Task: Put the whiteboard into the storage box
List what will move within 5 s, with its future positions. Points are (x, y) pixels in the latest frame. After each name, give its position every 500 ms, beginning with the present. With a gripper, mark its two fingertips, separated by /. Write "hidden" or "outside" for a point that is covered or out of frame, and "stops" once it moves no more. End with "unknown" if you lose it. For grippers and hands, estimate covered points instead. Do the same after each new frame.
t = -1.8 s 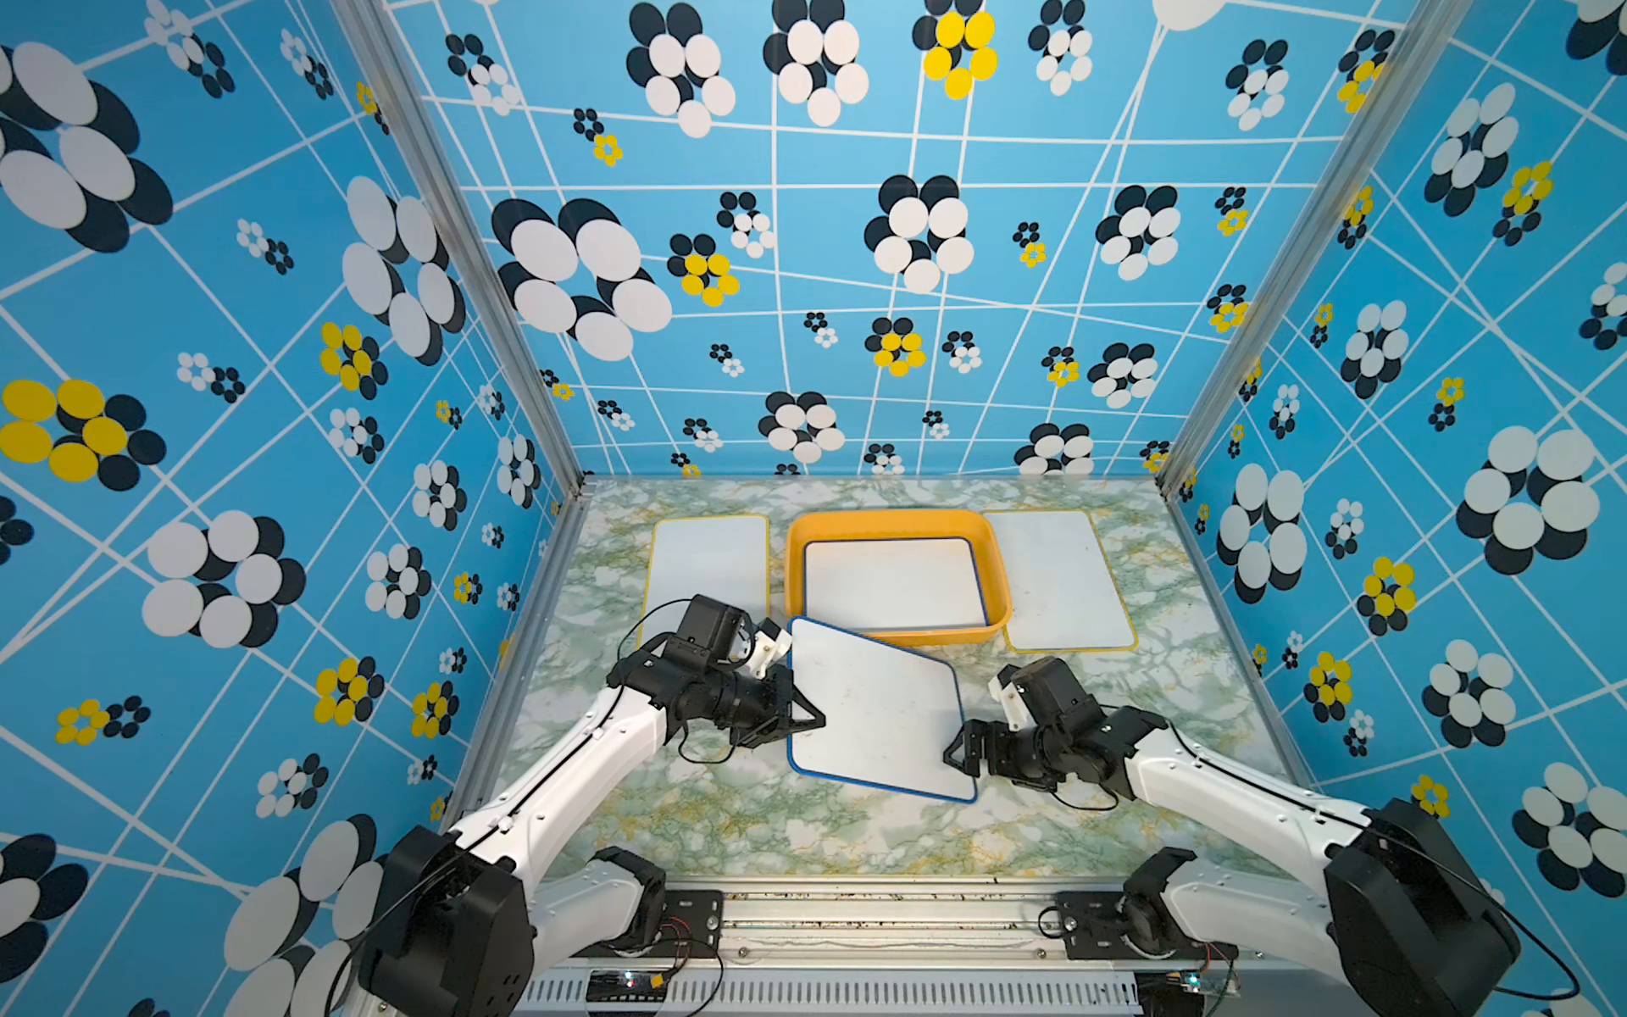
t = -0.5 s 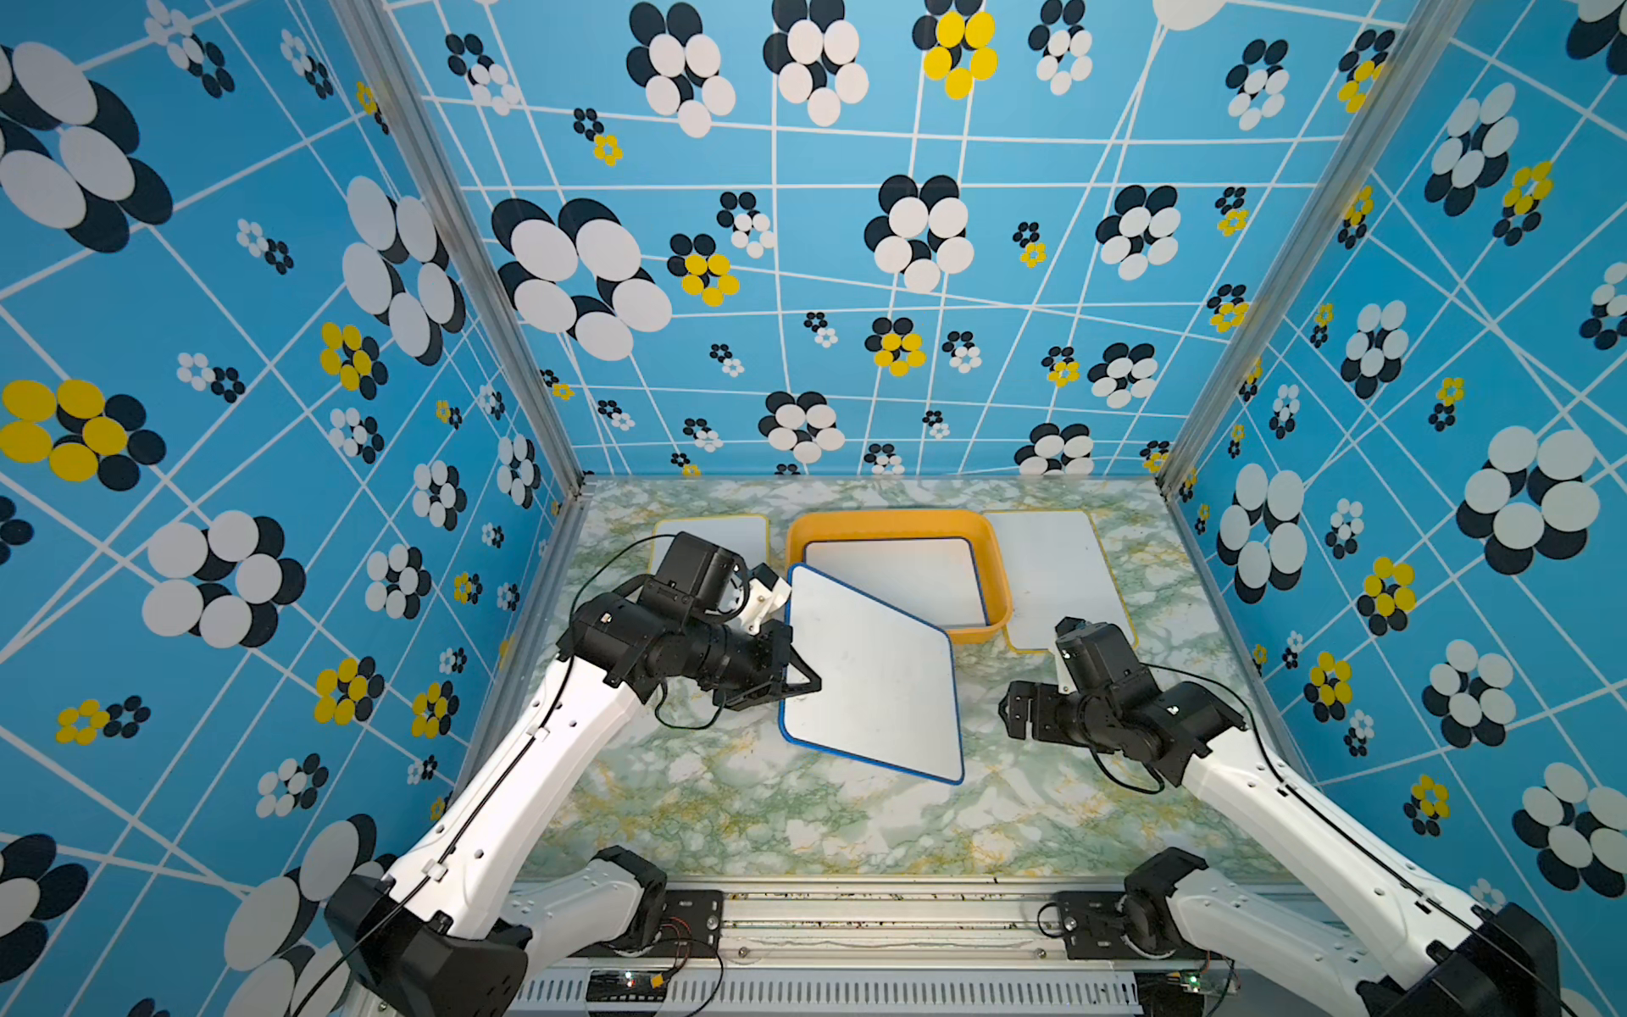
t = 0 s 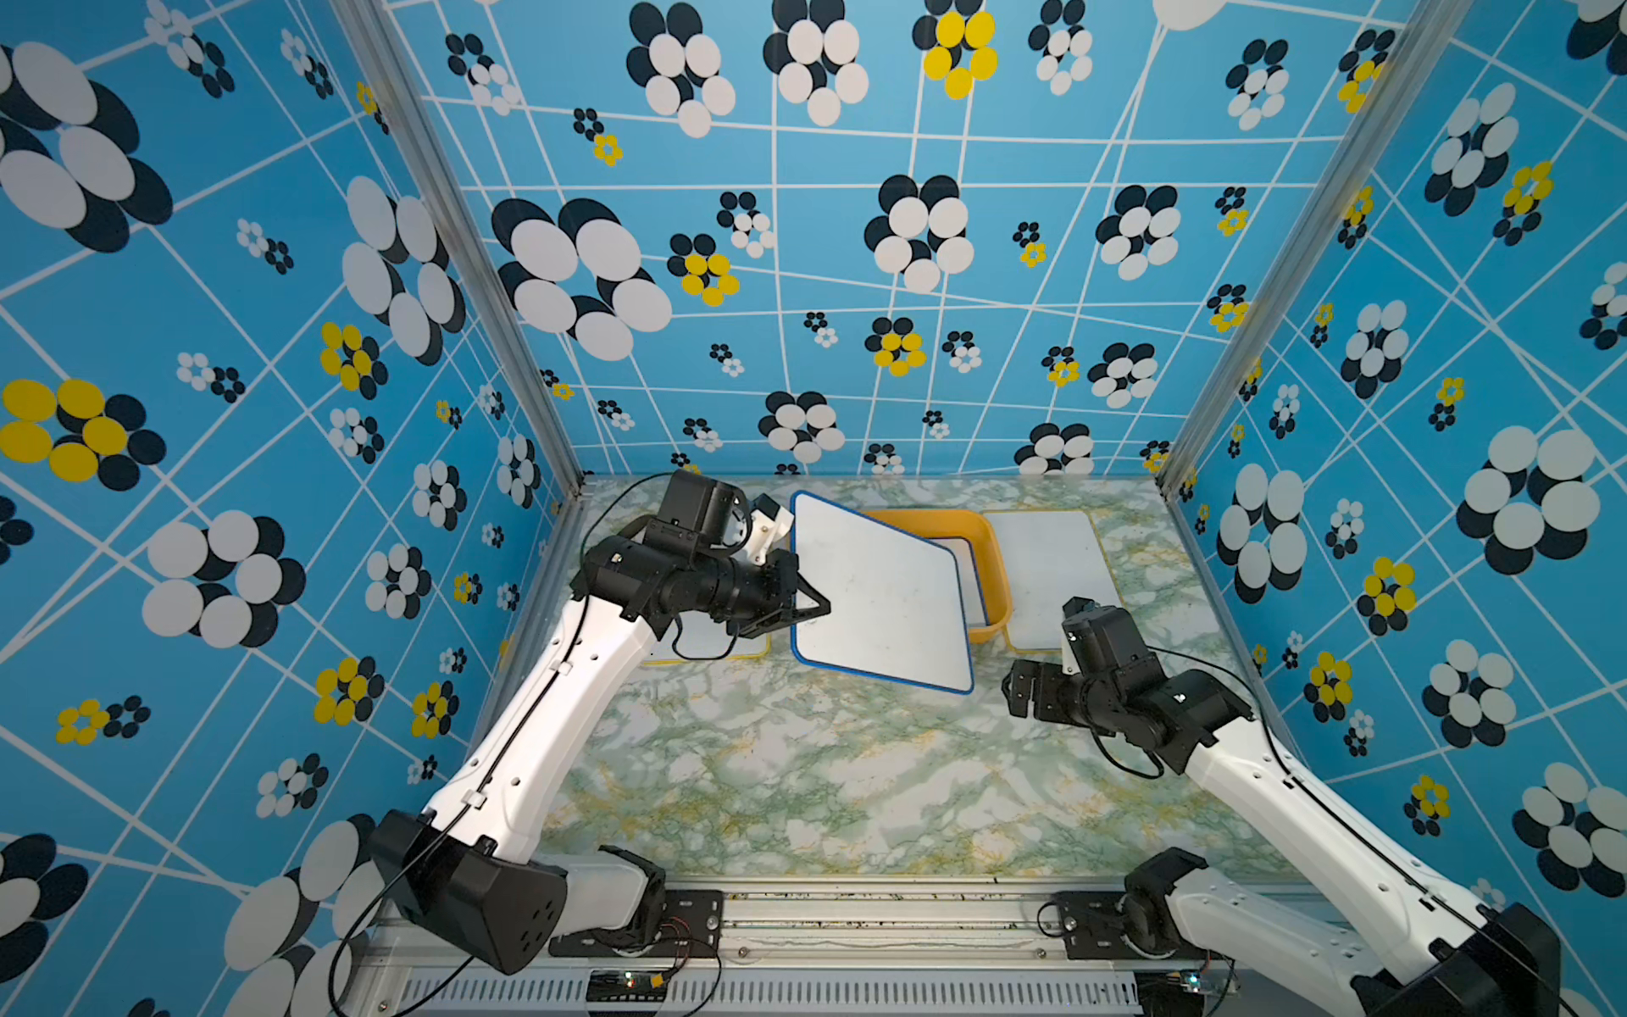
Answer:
blue-framed whiteboard: (880, 595) (890, 536) (903, 520) (907, 542) (899, 548) (898, 552) (905, 552) (910, 554) (908, 561) (899, 571) (897, 577)
robot's left gripper: (826, 607)/(828, 606) (835, 546)/(837, 545) (853, 521)/(855, 520) (859, 538)/(861, 537) (856, 543)/(857, 541) (854, 548)/(856, 547) (857, 547)/(859, 545) (863, 549)/(864, 548) (851, 567)/(858, 562) (825, 591)/(841, 580) (819, 599)/(837, 587)
robot's right gripper: (1005, 685)/(1071, 695) (1000, 664)/(1065, 672) (999, 657)/(1063, 665) (991, 661)/(1053, 670) (984, 659)/(1045, 668) (979, 654)/(1038, 666) (979, 653)/(1039, 665) (980, 654)/(1040, 666) (980, 655)/(1040, 669) (980, 655)/(1040, 669) (983, 632)/(1045, 645)

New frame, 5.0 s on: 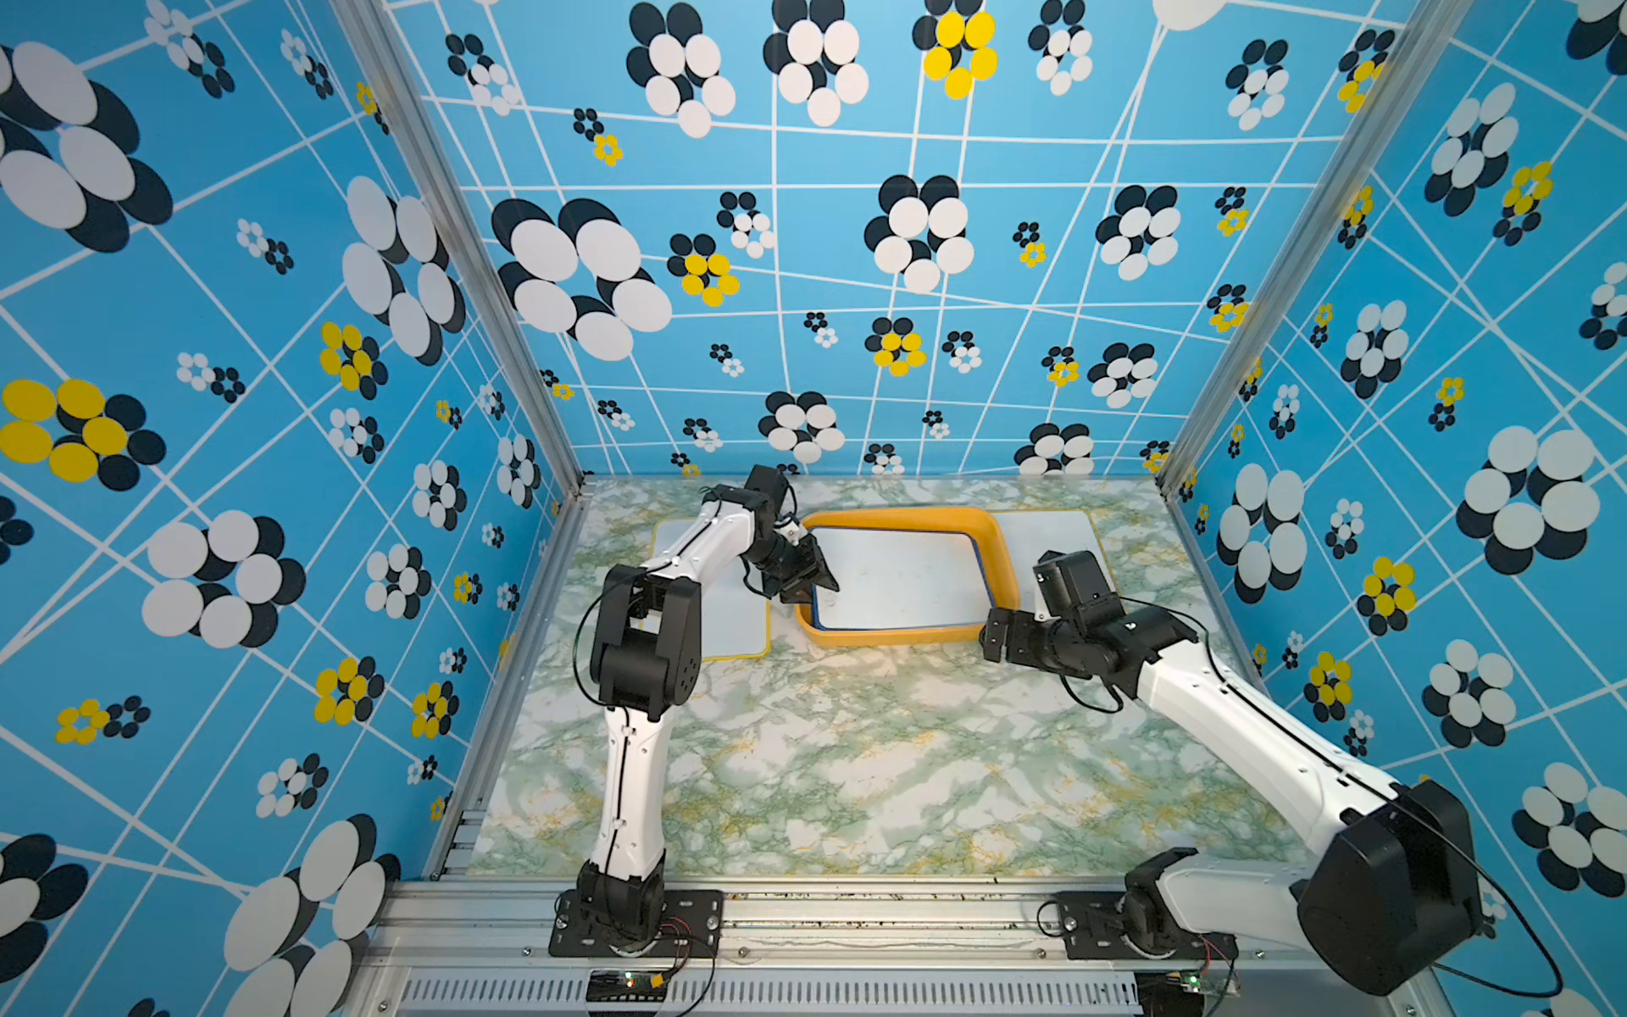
yellow-framed whiteboard: (704, 587) (704, 587) (704, 587) (704, 587) (704, 587) (704, 587) (704, 587) (704, 587) (708, 611) (712, 627) (733, 652)
robot's left gripper: (819, 599)/(837, 587) (817, 597)/(836, 586) (811, 594)/(831, 583) (807, 595)/(825, 586) (721, 606)/(743, 596) (680, 639)/(703, 629) (678, 637)/(700, 626) (678, 649)/(700, 638) (680, 667)/(701, 655) (716, 702)/(729, 698) (770, 720)/(783, 717)
robot's right gripper: (983, 636)/(1045, 648) (984, 606)/(1037, 619) (964, 597)/(1013, 609) (956, 612)/(1001, 628) (969, 609)/(1019, 626) (981, 629)/(1032, 647) (973, 657)/(1023, 679) (965, 672)/(1014, 694) (961, 673)/(1010, 694) (960, 686)/(1009, 708) (964, 690)/(1011, 712)

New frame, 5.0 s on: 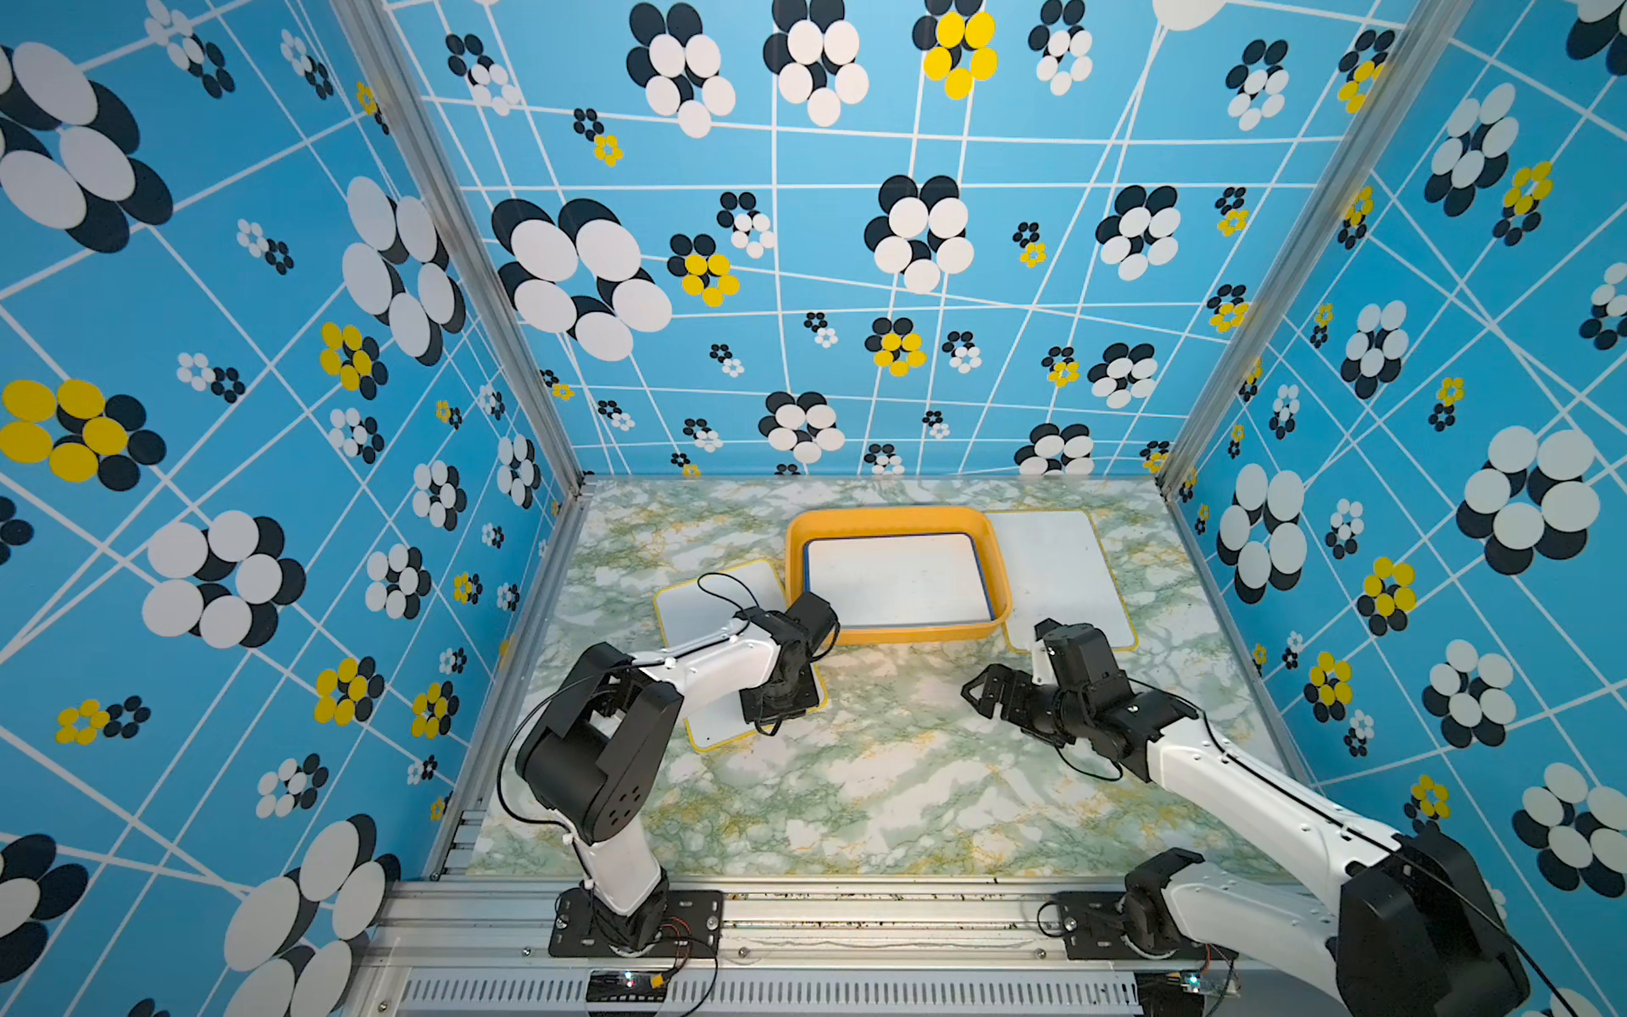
yellow-framed whiteboard: (735, 653) (758, 679) (773, 704) (773, 704) (773, 704) (773, 704) (777, 708) (796, 717) (830, 722) (852, 722) (860, 723)
robot's left gripper: (774, 722)/(787, 719) (844, 722)/(858, 719) (825, 734)/(847, 728) (690, 699)/(725, 676) (658, 647)/(689, 625) (663, 648)/(691, 627) (670, 658)/(697, 634) (691, 699)/(718, 672) (723, 748)/(754, 722) (750, 756)/(781, 731) (766, 768)/(801, 746)
robot's right gripper: (964, 691)/(1012, 713) (968, 700)/(1016, 722) (960, 709)/(1007, 731) (916, 736)/(964, 754) (884, 723)/(929, 747) (870, 711)/(914, 736) (861, 719)/(905, 743) (858, 721)/(900, 746) (892, 728)/(939, 752) (913, 736)/(964, 757) (942, 757)/(996, 781)

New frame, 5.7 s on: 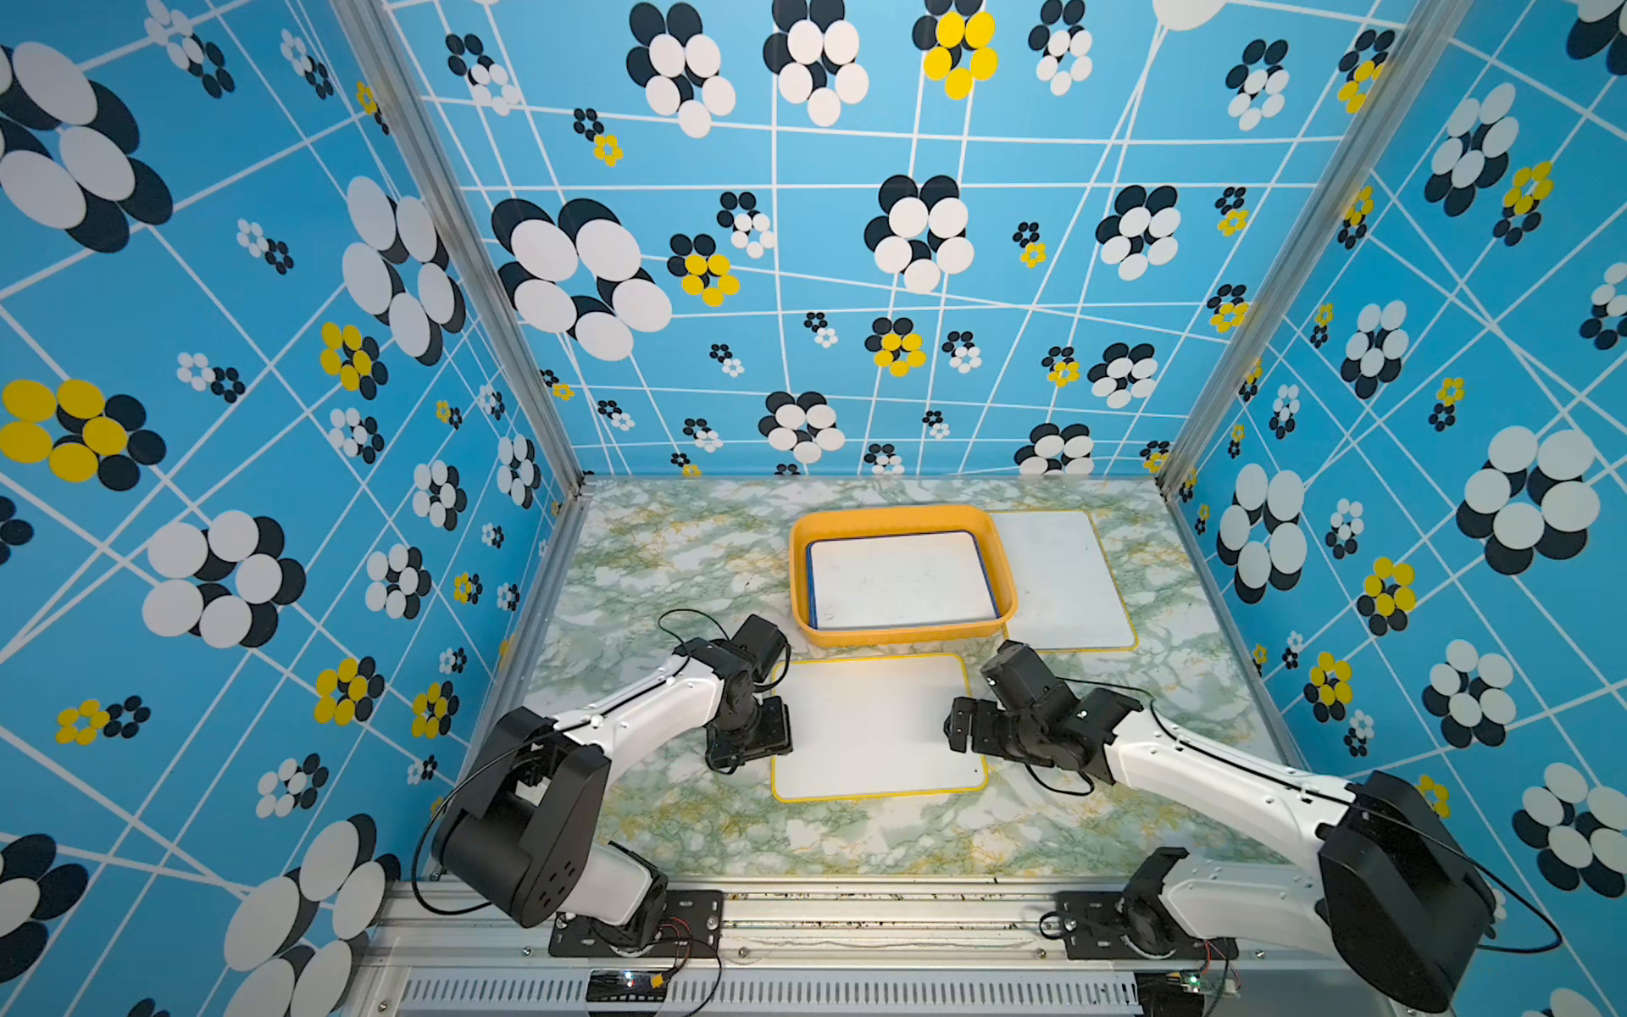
robot's left gripper: (744, 761)/(785, 751) (761, 749)/(801, 741) (776, 749)/(816, 742) (780, 756)/(821, 750) (773, 762)/(820, 755) (783, 764)/(830, 755) stops
robot's right gripper: (947, 727)/(1007, 738) (931, 736)/(985, 748) (938, 747)/(988, 766) (947, 749)/(1004, 764) (942, 746)/(1001, 754) stops

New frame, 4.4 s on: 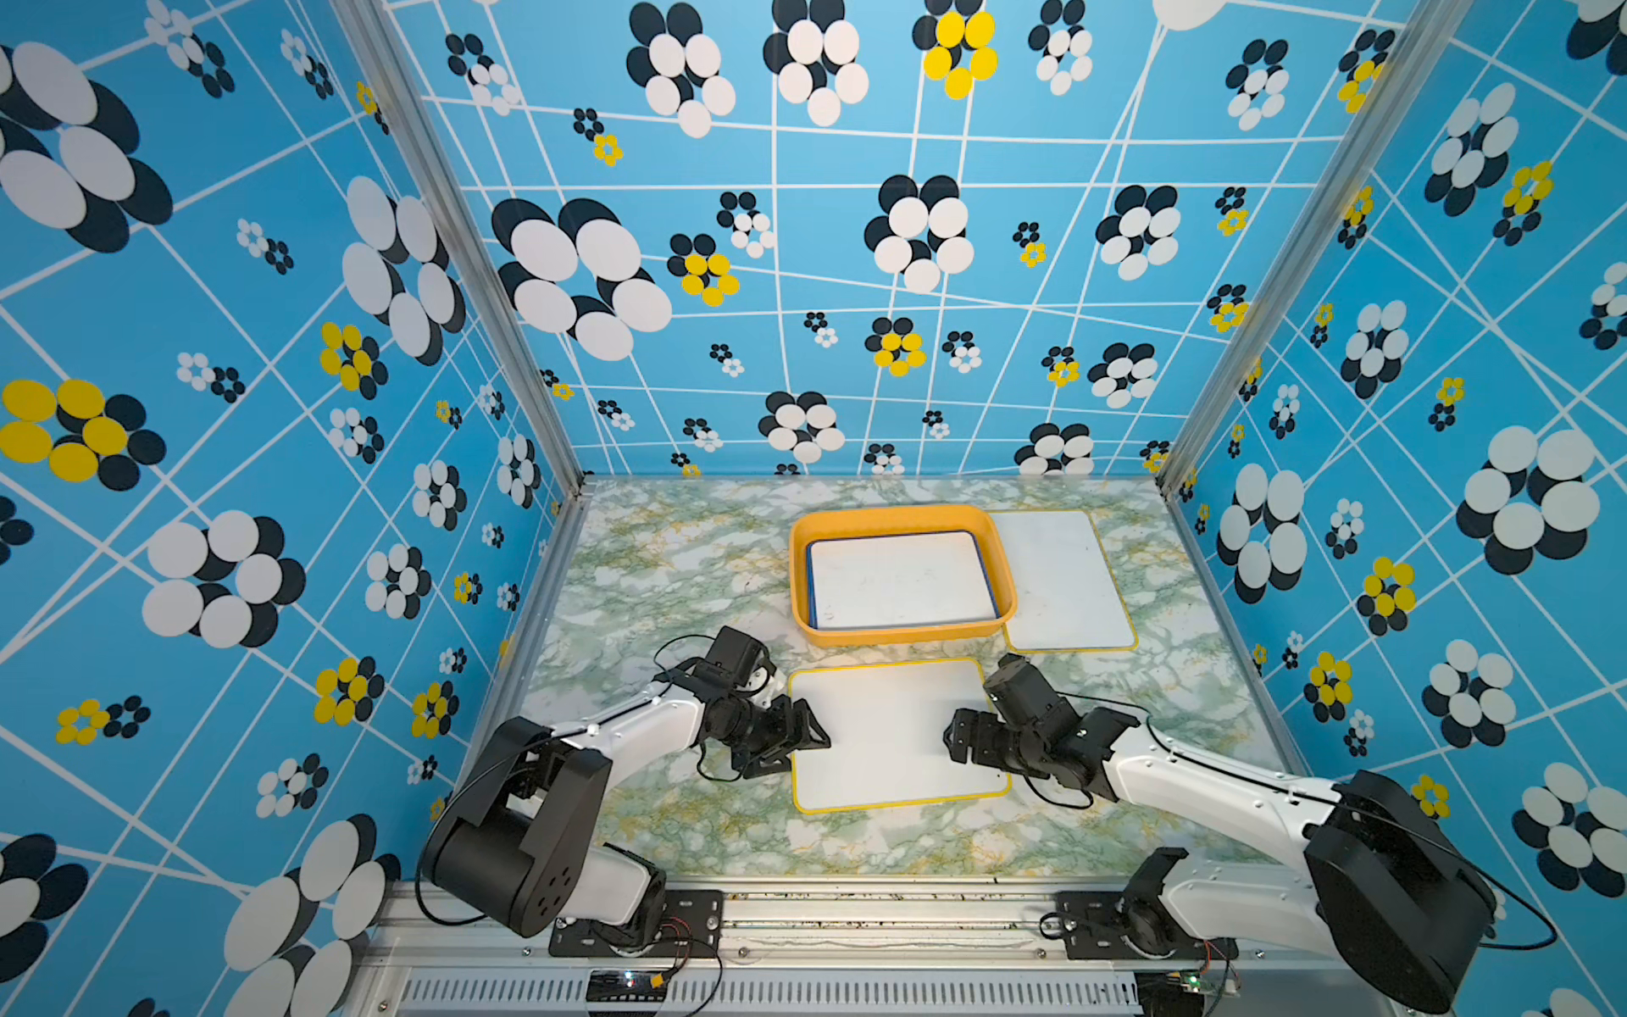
yellow-framed whiteboard: (892, 732) (892, 735) (887, 737) (884, 735) (880, 731) (871, 731) (858, 730) stops
robot's left gripper: (795, 766)/(831, 745) (790, 769)/(829, 751) (789, 771)/(830, 755) (783, 765)/(818, 744) (779, 761)/(813, 740) (790, 759)/(815, 742) (786, 751)/(808, 734) (786, 751)/(805, 736) (786, 747)/(797, 738) (793, 738)/(796, 736) (793, 733)/(795, 731)
robot's right gripper: (944, 739)/(999, 751) (941, 738)/(995, 751) (941, 741)/(994, 756) (938, 738)/(988, 754) (936, 743)/(987, 759) (920, 754)/(969, 767) stops

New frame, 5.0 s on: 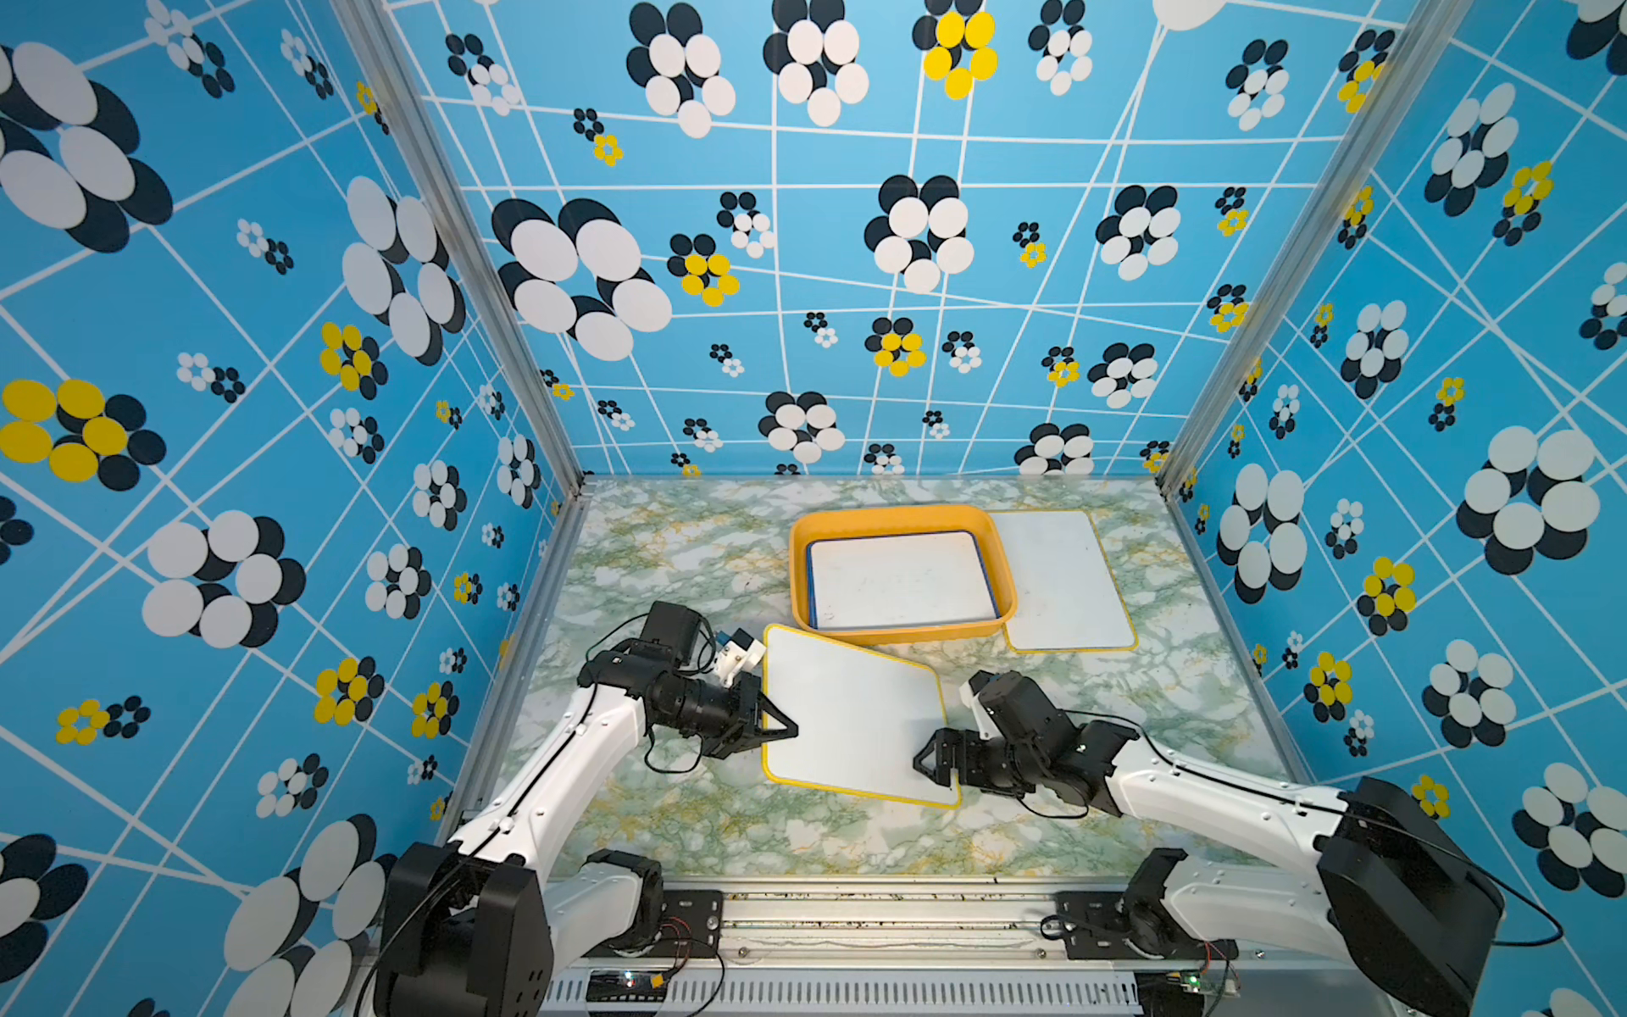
blue-framed whiteboard: (900, 580) (900, 580) (900, 580) (900, 580) (900, 580) (900, 580) (900, 580) (898, 581) (890, 585) (875, 608) (877, 623)
yellow-framed whiteboard: (857, 717) (839, 717) (816, 704) (821, 690) (812, 658) (803, 632) (800, 606) (799, 592) (791, 590) (786, 592) (786, 608)
orange storage box: (900, 575) (900, 575) (900, 575) (900, 575) (900, 575) (900, 575) (900, 575) (898, 575) (890, 580) (875, 603) (875, 618)
robot's left gripper: (793, 733)/(795, 731) (779, 734)/(781, 732) (763, 722)/(766, 721) (771, 708)/(775, 707) (765, 685)/(768, 684) (750, 659)/(753, 658) (745, 634)/(748, 633) (747, 621)/(750, 619) (739, 620)/(741, 618) (734, 623)/(736, 621) (735, 637)/(737, 635)
robot's right gripper: (916, 763)/(966, 773) (946, 734)/(1000, 741) (960, 729)/(1018, 733) (969, 712)/(1031, 714) (987, 656)/(1051, 664) (978, 594)/(1034, 607) (976, 574)/(1020, 583) (981, 581)/(1003, 586) (987, 606)/(993, 607) (976, 621)/(982, 621) (977, 640)/(983, 641)

